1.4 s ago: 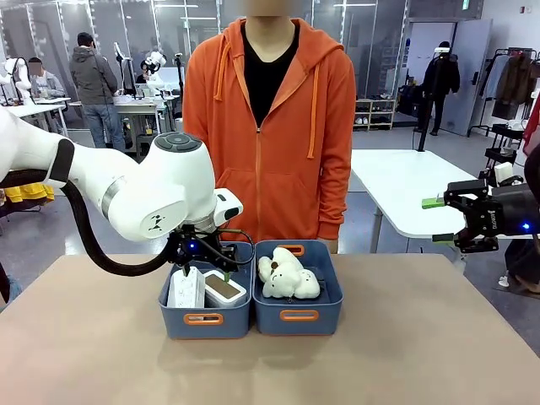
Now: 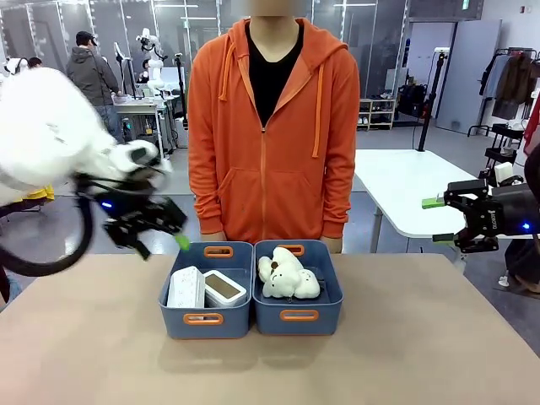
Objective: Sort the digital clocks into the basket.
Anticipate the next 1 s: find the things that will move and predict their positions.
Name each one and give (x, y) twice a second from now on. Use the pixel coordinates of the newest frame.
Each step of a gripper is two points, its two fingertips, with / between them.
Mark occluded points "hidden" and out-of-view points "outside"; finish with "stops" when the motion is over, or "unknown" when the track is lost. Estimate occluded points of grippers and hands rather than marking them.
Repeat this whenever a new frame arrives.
robot's left gripper: (180, 243)/(146, 253) (111, 211)/(82, 231) (108, 221)/(79, 238)

